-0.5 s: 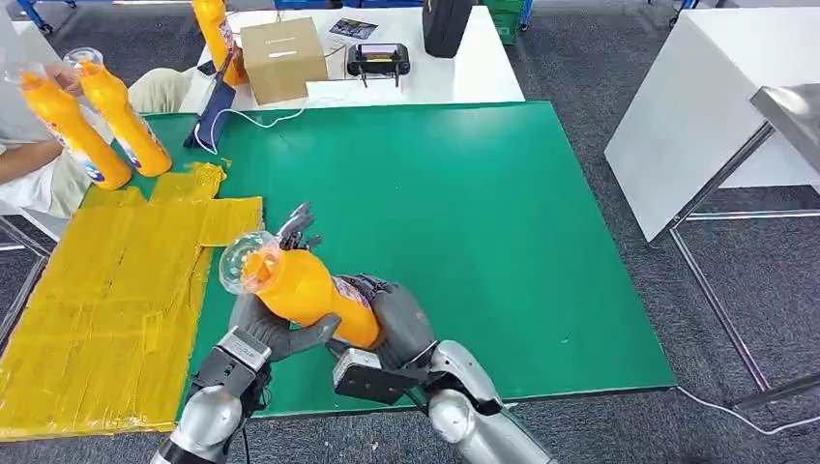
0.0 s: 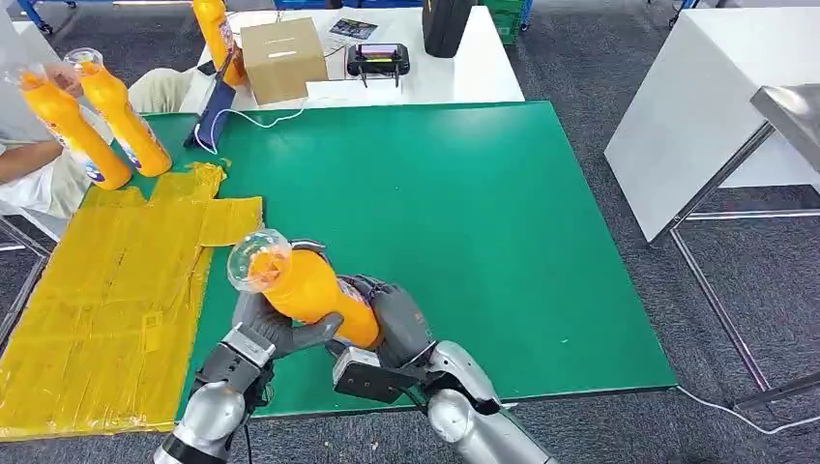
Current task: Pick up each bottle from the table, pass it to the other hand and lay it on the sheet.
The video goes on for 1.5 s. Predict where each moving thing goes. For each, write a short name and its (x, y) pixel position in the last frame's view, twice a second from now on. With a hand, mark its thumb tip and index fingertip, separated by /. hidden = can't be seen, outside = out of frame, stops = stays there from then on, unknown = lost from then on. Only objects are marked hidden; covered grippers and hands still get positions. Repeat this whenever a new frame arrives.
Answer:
orange soda bottle: (307, 291) (292, 241) (225, 237) (191, 270)
left robot hand: (338, 318)/(320, 247) (327, 270)/(266, 210) (251, 257)/(253, 203) (217, 281)/(230, 236)
right robot hand: (325, 341)/(336, 278) (388, 297)/(442, 203) (432, 286)/(510, 167) (432, 286)/(507, 159)

